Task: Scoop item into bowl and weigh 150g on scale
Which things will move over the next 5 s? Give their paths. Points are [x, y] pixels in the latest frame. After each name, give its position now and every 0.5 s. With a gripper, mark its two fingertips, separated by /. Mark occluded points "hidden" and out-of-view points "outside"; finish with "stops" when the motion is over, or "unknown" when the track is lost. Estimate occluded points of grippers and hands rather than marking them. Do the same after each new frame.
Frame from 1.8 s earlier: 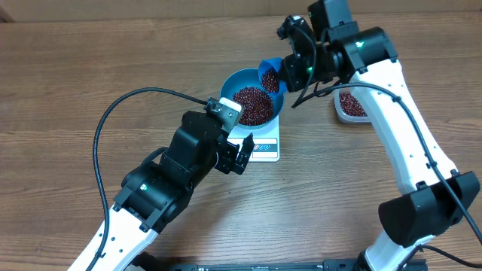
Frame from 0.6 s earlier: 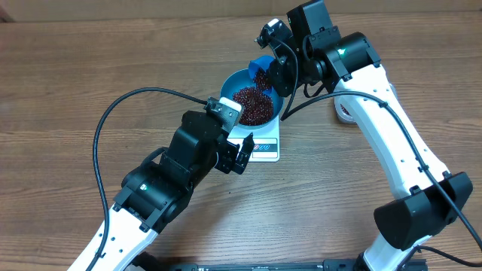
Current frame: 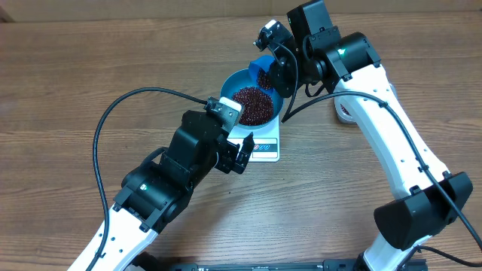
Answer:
blue plastic scoop: [264, 72] [264, 71] [264, 70] [264, 70] [259, 75] [278, 65] [321, 56] [372, 61] [388, 73] [392, 78] [382, 76]
robot's right gripper: [273, 75]/[273, 75] [273, 75]/[273, 75] [272, 74]/[272, 74] [272, 74]/[272, 74] [268, 77]/[268, 77] [270, 70]/[270, 70] [338, 49]/[338, 49] [378, 59]/[378, 59] [389, 73]/[389, 73] stops

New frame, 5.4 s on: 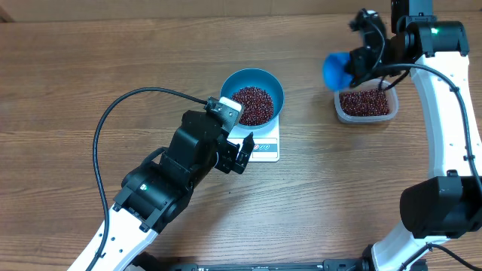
blue plastic scoop: [341, 71] [274, 68] [258, 76] [260, 86] [259, 94] [257, 96] [257, 90] [257, 85] [259, 84] [273, 76] [302, 65]
robot's right gripper: [346, 68]/[346, 68] [276, 70]/[276, 70] [267, 73]/[267, 73] [267, 84]/[267, 84] [265, 93]/[265, 93] [260, 98]/[260, 98] [260, 92]/[260, 92] [263, 84]/[263, 84] [264, 83]/[264, 83] [274, 78]/[274, 78] [324, 60]/[324, 60]

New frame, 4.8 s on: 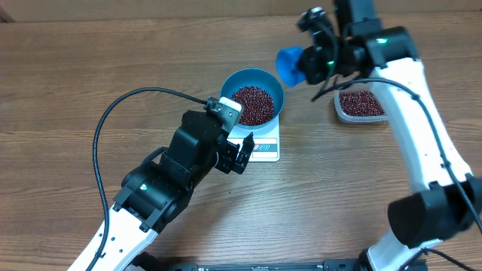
blue plastic scoop: [294, 66] [315, 64] [324, 65] [287, 75] [265, 85] [264, 93] [264, 87] [261, 97] [256, 102] [251, 90] [251, 90]
robot's left gripper: [211, 117]/[250, 136] [211, 117]/[250, 136] [211, 117]/[250, 136] [209, 116]/[248, 135] [209, 108]/[250, 126] [210, 104]/[251, 122] stops
robot's right gripper: [303, 65]/[303, 65] [340, 60]/[340, 60] [332, 63]/[332, 63] [293, 70]/[293, 70] [272, 81]/[272, 81] [271, 91]/[271, 91] [270, 88]/[270, 88] [266, 98]/[266, 98] [261, 102]/[261, 102] [257, 89]/[257, 89] [257, 89]/[257, 89]

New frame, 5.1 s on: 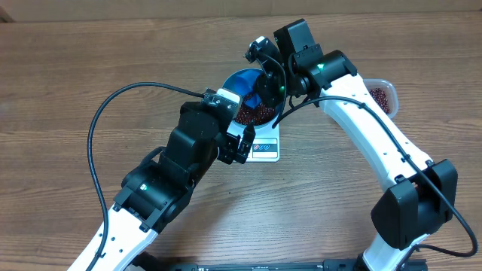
robot's right gripper: [257, 88]/[257, 88] [262, 86]/[262, 86] [264, 85]/[264, 85] [264, 85]/[264, 85] [265, 88]/[265, 88] [266, 89]/[266, 89] [265, 88]/[265, 88] [266, 89]/[266, 89] [266, 88]/[266, 88] [269, 86]/[269, 86] [265, 89]/[265, 89]

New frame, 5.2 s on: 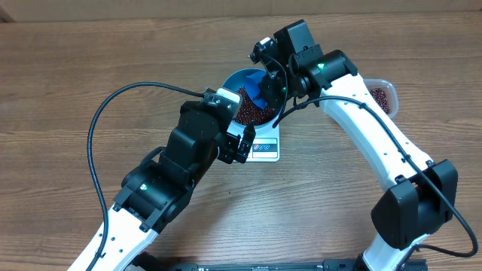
blue plastic scoop: [258, 90] [258, 90] [258, 90] [260, 94] [263, 97] [262, 95] [261, 97] [258, 92] [256, 88] [257, 89] [250, 95]
robot's right gripper: [265, 89]/[265, 89] [265, 90]/[265, 90] [264, 88]/[264, 88] [265, 90]/[265, 90] [264, 87]/[264, 87] [261, 85]/[261, 84] [256, 83]/[256, 83] [255, 77]/[255, 77] [254, 72]/[254, 72] [253, 74]/[253, 74] [249, 79]/[249, 79]

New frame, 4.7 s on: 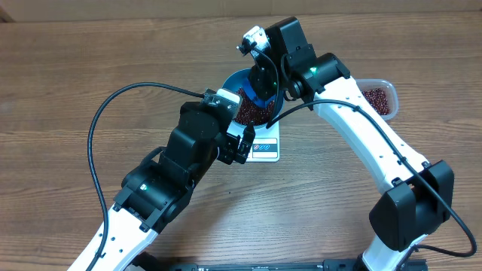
blue plastic scoop: [258, 89] [245, 99] [255, 93] [309, 74] [348, 73] [381, 76] [386, 77] [375, 84] [365, 103] stops
robot's right gripper: [254, 75]/[254, 75] [243, 84]/[243, 84] [258, 74]/[258, 74] [317, 51]/[317, 51] [373, 57]/[373, 57] [390, 53]/[390, 53] [402, 50]/[402, 50] [390, 68]/[390, 68] [369, 77]/[391, 106] [370, 98]/[397, 125] [390, 112]/[422, 140]

